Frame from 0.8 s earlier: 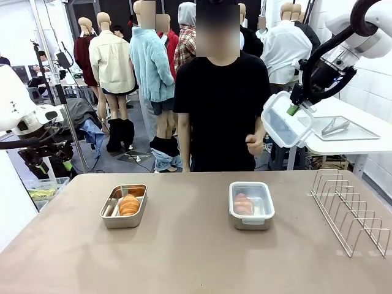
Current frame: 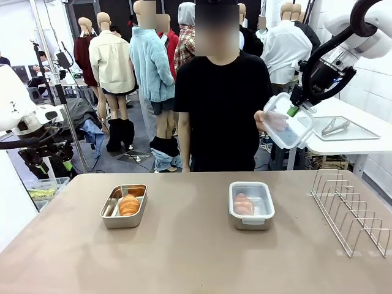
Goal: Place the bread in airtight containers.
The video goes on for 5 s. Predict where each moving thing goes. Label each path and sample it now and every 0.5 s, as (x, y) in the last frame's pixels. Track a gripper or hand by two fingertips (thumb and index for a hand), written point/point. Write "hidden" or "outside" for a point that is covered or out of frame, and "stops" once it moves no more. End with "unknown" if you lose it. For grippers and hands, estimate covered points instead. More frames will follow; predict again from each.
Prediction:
clear plastic lid with white rim: (288, 121) (288, 121) (257, 127) (232, 129) (220, 129) (213, 131) (212, 133) (210, 138) (193, 141) (173, 155) (150, 175)
hand on the left: outside outside outside outside outside outside outside (171, 167)/(167, 170) (171, 148)/(168, 156) (158, 152)/(153, 162) (137, 170)/(127, 183)
hand on the right: (263, 119)/(287, 118) (263, 118)/(287, 115) (255, 120)/(262, 123) (246, 121)/(240, 130) (234, 124)/(230, 134) (228, 125)/(224, 136) (227, 125)/(222, 137) (226, 129)/(222, 139) (209, 135)/(203, 144) (188, 150)/(185, 160) (164, 170)/(167, 182)
robot's right gripper: (290, 116)/(289, 115) (290, 116)/(289, 115) (299, 113)/(293, 110) (335, 120)/(328, 123) (342, 139)/(350, 151) (343, 140)/(353, 154) stops

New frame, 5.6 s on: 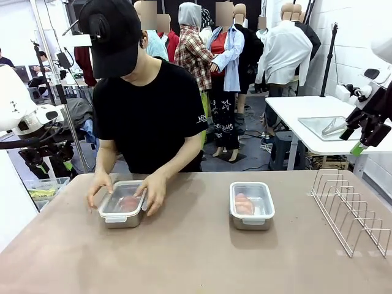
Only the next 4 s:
hand on the left: (111, 192)/(96, 208) (115, 202)/(104, 214) (111, 204)/(105, 213) (112, 205)/(106, 216) (124, 209)/(119, 222) (130, 212)/(125, 224) (130, 205)/(125, 214) outside outside
hand on the right: (135, 195)/(145, 208) (126, 200)/(129, 210) (129, 203)/(130, 210) (130, 200)/(133, 210) (128, 188)/(126, 193) (127, 183)/(123, 186) (153, 168)/(149, 171) outside outside

